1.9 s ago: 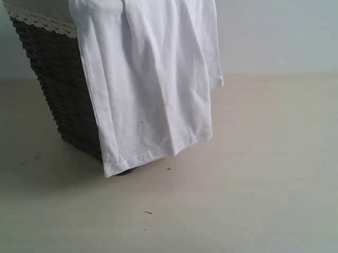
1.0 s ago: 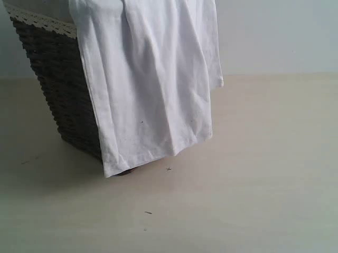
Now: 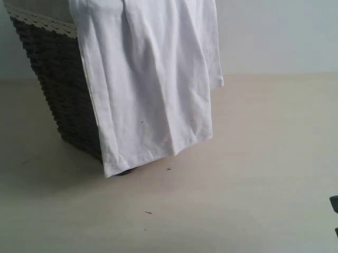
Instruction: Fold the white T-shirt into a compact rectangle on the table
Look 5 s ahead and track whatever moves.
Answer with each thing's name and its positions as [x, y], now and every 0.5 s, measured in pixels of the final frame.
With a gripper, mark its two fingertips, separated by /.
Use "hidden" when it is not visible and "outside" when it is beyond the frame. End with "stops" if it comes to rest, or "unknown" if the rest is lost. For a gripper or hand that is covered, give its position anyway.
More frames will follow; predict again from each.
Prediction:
white T-shirt with red lettering: [148, 71] [148, 71] [148, 71] [148, 71] [148, 71] [148, 71] [148, 71] [148, 71] [148, 71] [153, 56] [157, 41]
robot's right gripper: [331, 207]/outside [293, 148]/[318, 141] [299, 206]/[312, 185] [294, 228]/[307, 209] [290, 215]/[305, 197] [289, 210]/[305, 192] [293, 201]/[300, 193] [292, 166]/[292, 166] [231, 143]/[248, 125] [194, 81]/[213, 64] [178, 76]/[180, 75]

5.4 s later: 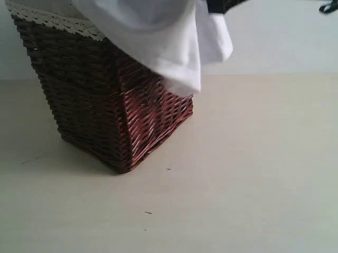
white T-shirt with red lettering: [161, 29] hidden hidden [244, 132] [207, 144] [175, 151] [177, 149] [165, 142] [134, 160] [92, 143] [120, 171]
red-brown wicker basket: [111, 75] [113, 76] [115, 77] [116, 77] [116, 77] [112, 74] [108, 69] stops
robot's right gripper: outside outside outside outside outside [135, 32]/[136, 31] [153, 3]/[154, 3] [151, 40]/[151, 38] [91, 49]/[91, 48] outside [235, 170]/[235, 169]

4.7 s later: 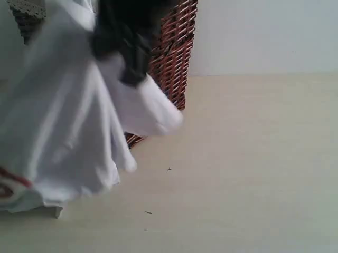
white T-shirt with red lettering: [74, 124] [151, 203] [161, 206] [165, 209] [166, 211] [166, 211] [175, 192] [183, 183] [185, 184] stops
robot's right gripper: [79, 29]/[79, 28] [260, 175]/[260, 173] [282, 222]/[271, 186] [287, 146]/[298, 118] [276, 178]/[281, 153] [270, 174]/[271, 173] [260, 97]/[261, 96] [262, 83]/[274, 74] [253, 99]/[267, 89] [295, 229]/[284, 203] [289, 216]/[281, 186]

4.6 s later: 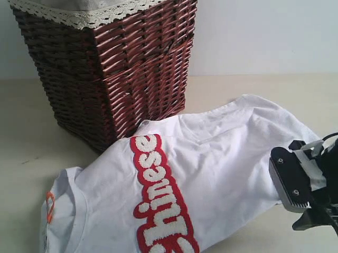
white T-shirt with red lettering: [185, 184] [186, 184] [186, 184] [186, 190] [185, 195] [186, 197] [188, 198] [189, 198] [189, 198] [208, 202] [225, 206]
robot's right gripper: [296, 230]/[284, 199] [289, 219]/[281, 190] [282, 192]/[282, 191] [303, 220]/[302, 219] [304, 209]/[304, 208] [292, 191]/[292, 190] [296, 203]/[292, 179] outside/[303, 238] outside/[298, 239] outside outside

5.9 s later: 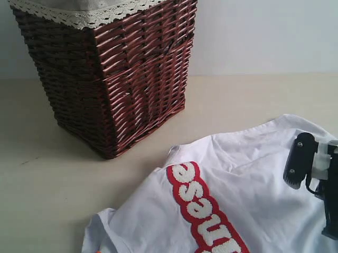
white T-shirt with red lettering: [238, 208] [238, 208] [230, 210] [230, 210] [234, 210] [235, 209] [235, 208] [239, 205] [245, 201] stops
robot's right gripper: [319, 195]/[320, 193] [306, 203]/[306, 203] [242, 202]/[242, 202] [243, 212]/[243, 201] [310, 230]/[312, 217] [299, 178]/[310, 152] [307, 145]/[307, 145] [294, 158]/[295, 158] [291, 134]/[291, 134] [309, 100]/[309, 100] outside

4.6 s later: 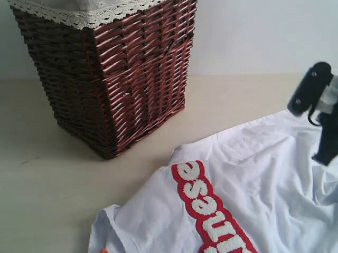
robot's right gripper: [319, 120]/[320, 120] outside outside outside outside outside outside outside outside outside outside

